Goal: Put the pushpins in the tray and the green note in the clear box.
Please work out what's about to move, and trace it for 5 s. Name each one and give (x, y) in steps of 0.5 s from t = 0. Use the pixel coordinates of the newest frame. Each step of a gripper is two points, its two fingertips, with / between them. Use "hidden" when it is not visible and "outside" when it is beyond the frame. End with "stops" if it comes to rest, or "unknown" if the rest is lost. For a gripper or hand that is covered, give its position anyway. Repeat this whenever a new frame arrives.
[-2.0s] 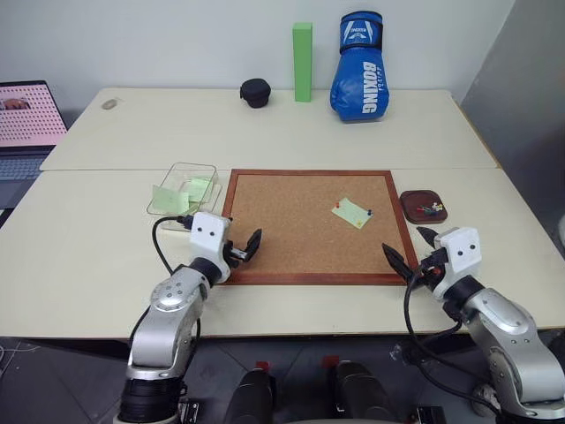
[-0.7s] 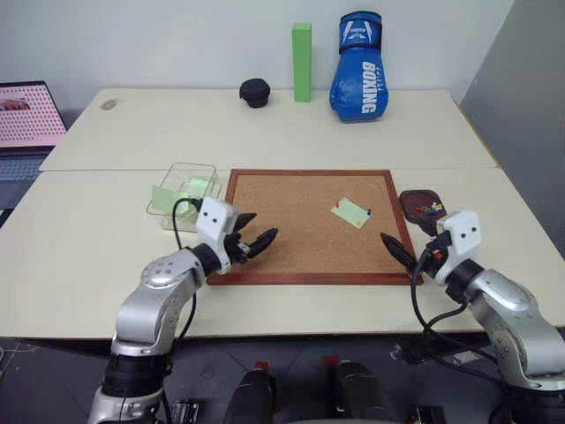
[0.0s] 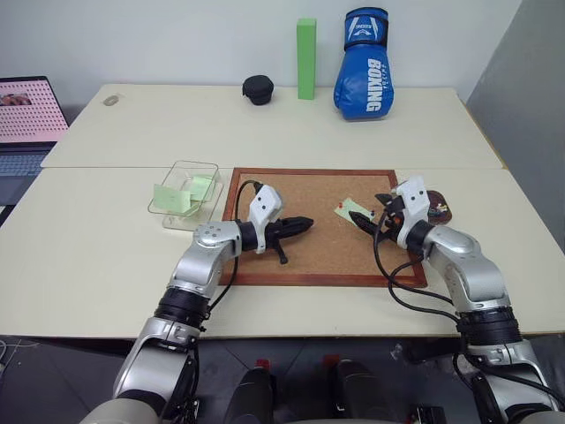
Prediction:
red pushpin: (340, 206) (335, 205) (335, 205) hidden hidden hidden hidden hidden hidden hidden (431, 212)
left gripper: (312, 220)/(313, 223) (318, 237)/(320, 239) (317, 234)/(320, 237) (315, 235)/(317, 237) (314, 235)/(316, 238) (317, 236)/(320, 238) stops
right gripper: (349, 212)/(374, 195) (339, 202)/(365, 186) (319, 214)/(341, 198) (324, 207)/(336, 199) (333, 198)/(337, 196) (362, 179)/(365, 176) (402, 176)/(409, 172) (409, 191)/(422, 184) (403, 197)/(426, 188) (359, 216)/(379, 201) (361, 212)/(375, 205)

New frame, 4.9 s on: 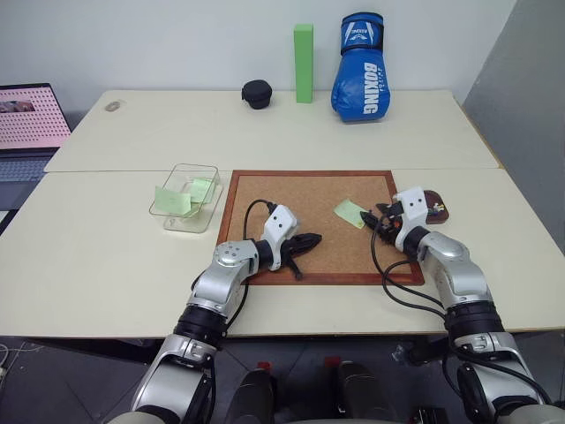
blue pushpin: (370, 212) hidden hidden hidden hidden hidden hidden (418, 206) (417, 205) (416, 205) hidden
right gripper: (360, 212)/(376, 204) (365, 211)/(370, 207) (370, 201)/(374, 199) (404, 202)/(408, 199) (411, 203)/(416, 200) (403, 205)/(420, 196) (363, 218)/(386, 206) (342, 224)/(364, 213) (346, 221)/(359, 214) (350, 219)/(354, 215) (356, 203)/(359, 201)

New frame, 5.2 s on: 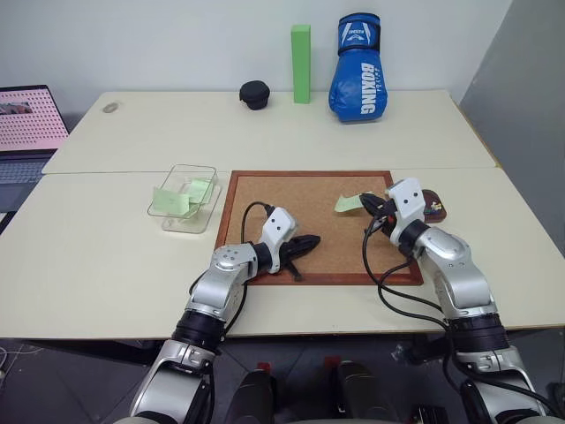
green paper note: (355, 202) (349, 197) (340, 196) (332, 196) (328, 197) (325, 199) (334, 207) (353, 222) (354, 226) (313, 204) (226, 159)
left gripper: (319, 237)/(320, 239) (323, 220)/(325, 223) (329, 203)/(331, 206) (334, 190)/(336, 193) (330, 192)/(333, 195) (327, 194)/(329, 197) (336, 203)/(338, 205) (354, 219)/(356, 222) (354, 223)/(356, 226) (313, 202)/(315, 204) (216, 163)/(220, 163)
right gripper: (359, 196)/(362, 193) (357, 191)/(360, 189) (349, 190)/(352, 187) (343, 189)/(345, 186) (340, 192)/(342, 190) (337, 195)/(339, 193) (362, 196)/(365, 194) (404, 198)/(408, 195) (409, 201)/(419, 196) (380, 201)/(402, 185) (331, 198)/(355, 170)

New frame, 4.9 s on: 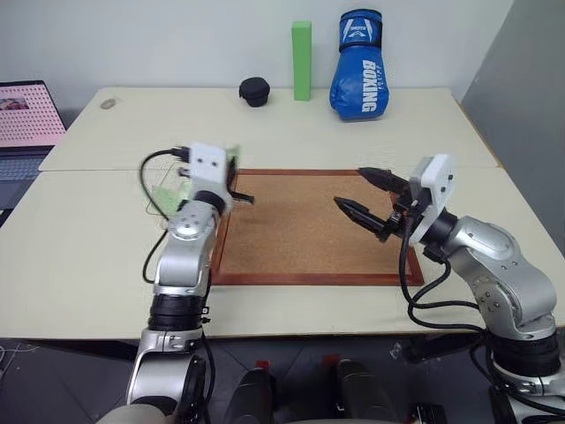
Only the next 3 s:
green paper note: (226, 159) hidden hidden hidden hidden (181, 200) hidden
left gripper: (227, 160)/(230, 160) (174, 173)/(177, 173) (151, 173)/(197, 167) (154, 179)/(203, 173) (148, 186)/(199, 178) (135, 181)/(185, 170) (162, 165)/(215, 159)
right gripper: (334, 198)/(358, 170) (320, 198)/(344, 170) (324, 199)/(348, 170) (325, 198)/(349, 169) (326, 197)/(349, 168) (327, 197)/(350, 168) (329, 193)/(354, 166)

